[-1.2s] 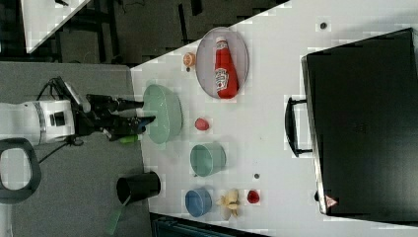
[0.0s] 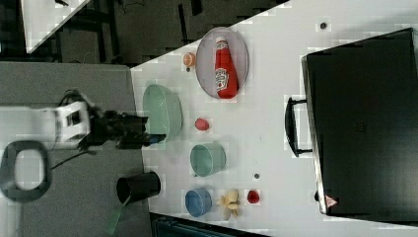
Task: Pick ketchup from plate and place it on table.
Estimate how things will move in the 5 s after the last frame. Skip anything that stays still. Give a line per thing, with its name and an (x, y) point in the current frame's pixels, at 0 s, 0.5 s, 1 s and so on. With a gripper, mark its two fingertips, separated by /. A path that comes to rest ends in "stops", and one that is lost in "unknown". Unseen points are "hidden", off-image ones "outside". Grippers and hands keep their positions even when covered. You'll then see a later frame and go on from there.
red ketchup bottle: (225, 71) (225, 71) (225, 71) (225, 71) (226, 69) (226, 67) (226, 66) (213, 68) (185, 75) (160, 83) (212, 111)
black robot gripper: (165, 137)/(149, 119) (190, 121)/(172, 109) (207, 105)/(190, 98) (219, 88)/(203, 87) (230, 82)/(215, 83) (237, 82)/(224, 83) (238, 81)/(226, 82) (227, 85)/(215, 86) (201, 95)/(188, 97) (178, 106)/(163, 109) (223, 133)/(210, 134)

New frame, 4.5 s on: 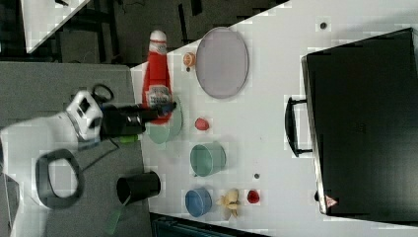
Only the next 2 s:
red ketchup bottle: (157, 82) (210, 110) (251, 131) (258, 128) (262, 127)
black robot gripper: (176, 105)/(161, 108) (221, 132)/(208, 133) (253, 151)/(242, 149) (247, 147)/(230, 138) (244, 145)/(224, 132)

